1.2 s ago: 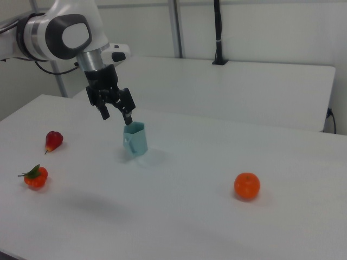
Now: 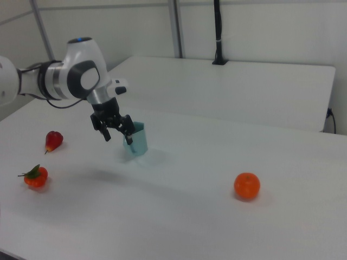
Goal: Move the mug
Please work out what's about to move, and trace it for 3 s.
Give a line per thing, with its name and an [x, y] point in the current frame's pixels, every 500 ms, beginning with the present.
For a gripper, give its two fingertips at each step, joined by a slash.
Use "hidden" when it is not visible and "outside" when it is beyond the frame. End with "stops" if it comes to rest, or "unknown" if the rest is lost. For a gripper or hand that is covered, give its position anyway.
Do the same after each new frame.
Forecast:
light blue mug: [135, 139] [135, 139] [136, 140] [136, 148] [137, 157] [138, 165] [138, 167]
gripper: [131, 144]/[111, 141] [138, 148]/[120, 145] [136, 151]/[126, 149] [134, 151]/[129, 150] [134, 155]/[128, 153] [132, 180]/[127, 177] [132, 178]/[115, 171]

